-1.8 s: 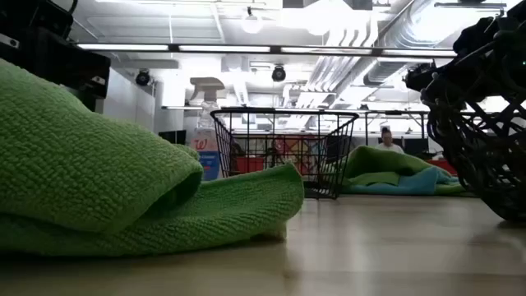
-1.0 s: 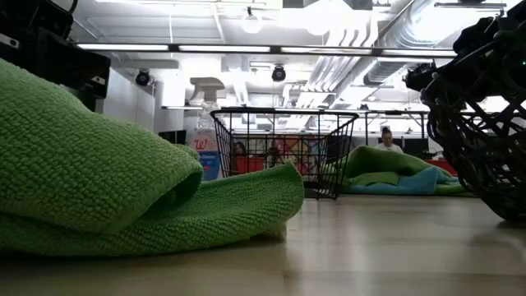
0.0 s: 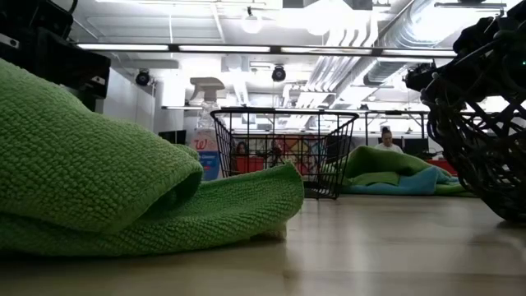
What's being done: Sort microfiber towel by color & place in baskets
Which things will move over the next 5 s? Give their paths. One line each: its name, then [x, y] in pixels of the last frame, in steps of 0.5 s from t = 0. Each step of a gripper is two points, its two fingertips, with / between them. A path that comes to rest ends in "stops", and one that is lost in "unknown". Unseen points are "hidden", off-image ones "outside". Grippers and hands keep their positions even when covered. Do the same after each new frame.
pink microfiber towel: hidden hidden hidden hidden hidden hidden hidden hidden [158, 102] [225, 24] [275, 61]
robot's left gripper: [108, 64]/[108, 64] [108, 64]/[108, 64] outside [187, 53]/[187, 53] [122, 125]/[128, 125] [121, 148]/[136, 150] [118, 161]/[132, 165] [126, 159]/[126, 160] [148, 43]/[149, 43] outside [268, 17]/[268, 17]

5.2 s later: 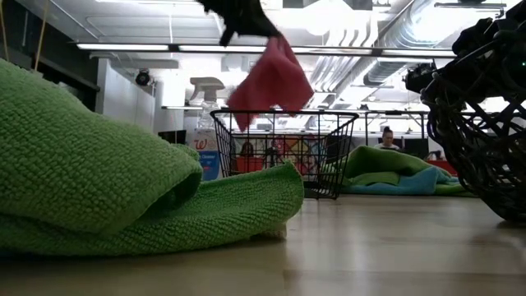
pink microfiber towel: [273, 85] [277, 125] [280, 156] [281, 168] stops
pink microfiber towel: hidden hidden hidden hidden hidden hidden hidden hidden [126, 65] [200, 39] [279, 68]
green towel with white tag: [111, 179] [111, 179] [111, 179] [111, 179] [111, 179] [111, 179] [115, 176] [121, 171] [128, 175] [131, 184] [131, 184]
robot's left gripper: [277, 35]/[277, 35] [276, 64]/[278, 61] [285, 26]/outside [155, 75]/[141, 41] [92, 154]/[72, 135] [81, 167]/[56, 147] [68, 190]/[36, 173] [70, 147]/[69, 146] outside outside [268, 41]/[268, 41]

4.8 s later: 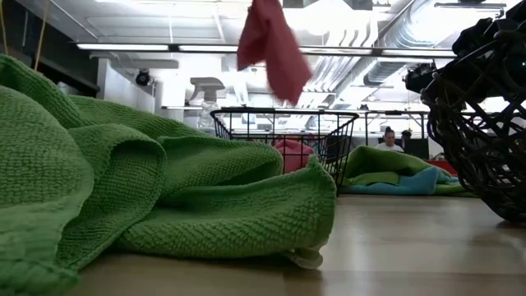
pink microfiber towel: [275, 48] [285, 99] [293, 140] [295, 156] stops
robot's left gripper: outside [289, 73]/[289, 73] [268, 63]/[274, 57] [182, 78]/[187, 69] [109, 158]/[120, 162] [111, 186]/[119, 190] [146, 92]/[146, 92] outside outside outside outside

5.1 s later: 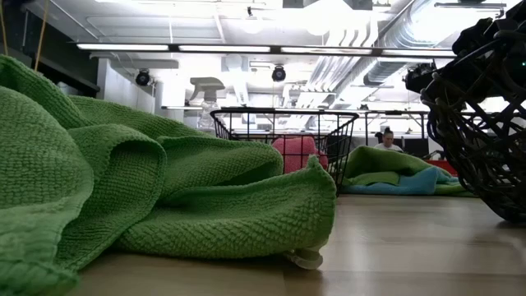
blue microfiber towel: hidden hidden hidden hidden [163, 90] [130, 30] hidden hidden [7, 41] hidden hidden
green towel with white tag: [131, 184] [131, 184] [131, 184] [131, 184] [149, 183] [156, 185] stops
robot's left gripper: outside [38, 43]/outside [142, 134]/[124, 133] [152, 181]/[143, 188] [170, 95]/[170, 95] outside outside outside outside outside outside

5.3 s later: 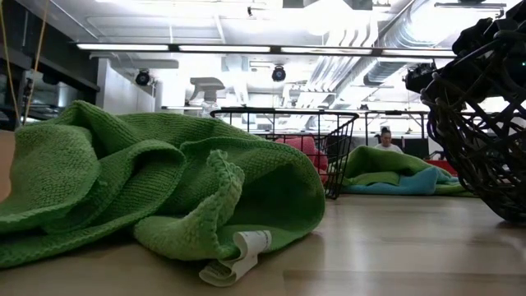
robot's left gripper: outside outside outside outside outside outside outside outside [57, 21]/[57, 21] outside [217, 22]/[222, 11]

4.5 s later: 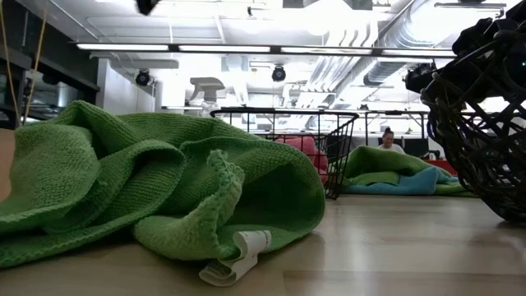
green microfiber towel: [380, 166] [380, 166] [380, 166] [380, 166] [380, 166] [381, 161] [363, 31] [481, 21] hidden hidden hidden
robot's left gripper: outside [217, 22]/[222, 11] [212, 38]/[217, 29] [205, 33]/[208, 25] [196, 15]/[197, 5] [201, 1]/outside outside outside outside outside outside
robot's right gripper: [405, 84]/[405, 84] [403, 81]/[403, 81] [416, 20]/[416, 20] [361, 83]/[371, 92] [364, 150]/[379, 148] [367, 140]/[368, 140] outside outside outside outside outside

